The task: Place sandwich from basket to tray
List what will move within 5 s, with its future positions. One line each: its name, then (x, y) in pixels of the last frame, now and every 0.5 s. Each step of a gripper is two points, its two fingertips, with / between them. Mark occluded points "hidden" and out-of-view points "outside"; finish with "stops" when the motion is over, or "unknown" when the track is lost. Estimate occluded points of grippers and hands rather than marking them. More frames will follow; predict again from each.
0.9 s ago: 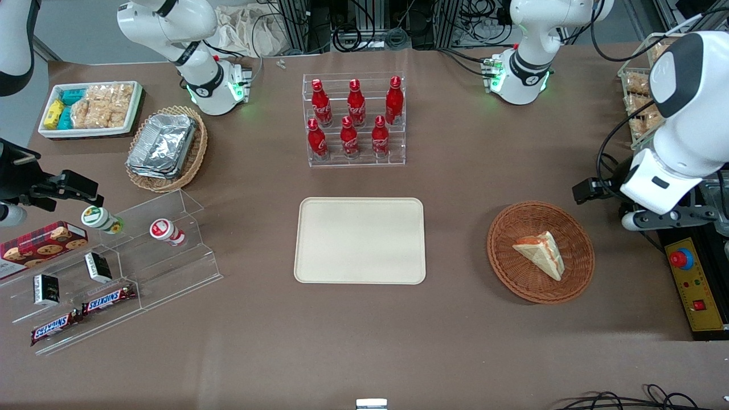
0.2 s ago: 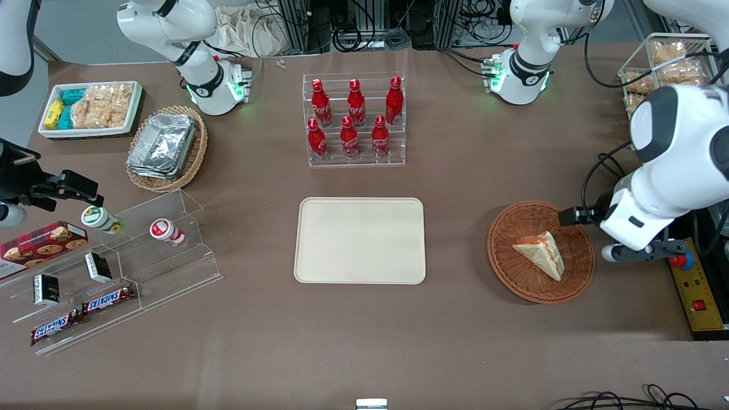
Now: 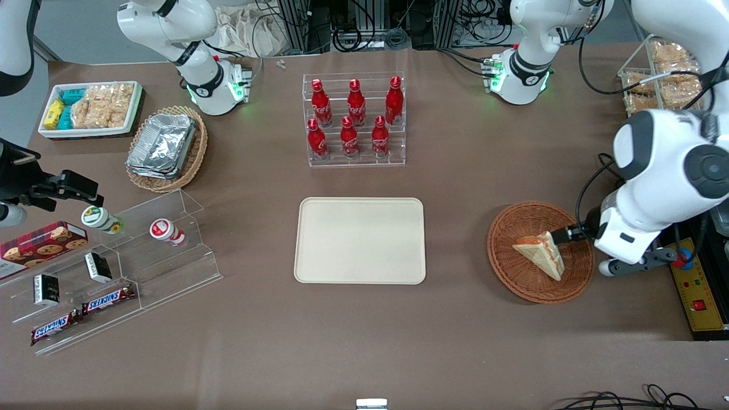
triangular sandwich: (542, 253) (542, 253) (542, 253) (542, 253) (541, 254) (540, 255) (545, 254) (560, 252) (547, 246) (485, 240) hidden
gripper: (558, 246)/(594, 237) (540, 258)/(569, 244) (535, 259)/(561, 242) (534, 256)/(559, 238) (531, 259)/(555, 241) (537, 265)/(549, 253) (540, 263)/(544, 258) (563, 256)/(569, 253) (552, 250)/(558, 247) (464, 243)/(470, 242) (408, 242)/(413, 242)

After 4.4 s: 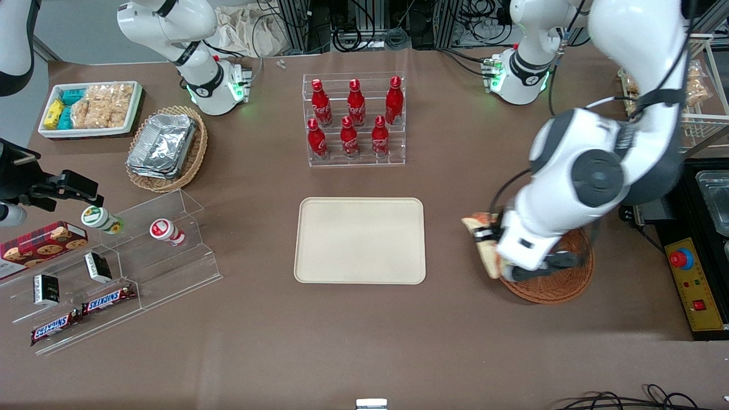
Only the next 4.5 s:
triangular sandwich: (485, 240) hidden hidden hidden hidden (401, 232) stops
gripper: (488, 243)/(494, 242) (412, 242)/(417, 242) (401, 234)/(406, 235) (398, 230)/(405, 230) (390, 229)/(417, 231) (419, 245)/(452, 244) (484, 248)/(521, 238) (558, 250)/(591, 232) (566, 239)/(599, 223) (586, 213)/(621, 203)

